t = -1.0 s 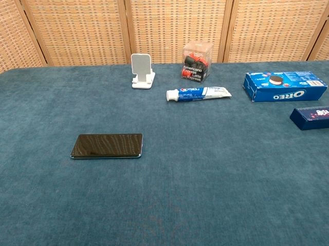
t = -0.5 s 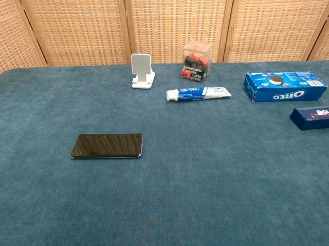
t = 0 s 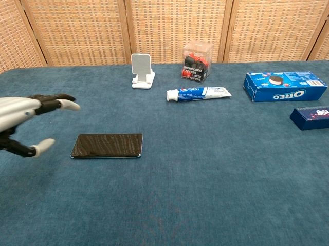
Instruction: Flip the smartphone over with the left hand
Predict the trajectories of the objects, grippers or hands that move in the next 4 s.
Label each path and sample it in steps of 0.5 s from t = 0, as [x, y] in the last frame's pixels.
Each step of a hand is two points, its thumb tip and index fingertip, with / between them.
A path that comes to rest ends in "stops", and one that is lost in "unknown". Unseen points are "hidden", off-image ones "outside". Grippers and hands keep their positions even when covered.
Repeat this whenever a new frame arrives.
teal smartphone: [108, 146] [108, 146] [108, 146] [108, 146] [108, 139] [112, 128] [119, 117] [123, 114] [123, 114]
left robot hand: [54, 140]/[80, 108] [83, 154]/[105, 122] [100, 159]/[119, 129] [107, 160]/[124, 131] [104, 148]/[123, 129] [106, 130]/[125, 118] [117, 108]/[132, 100] [111, 97]/[124, 75] [94, 100]/[105, 54]

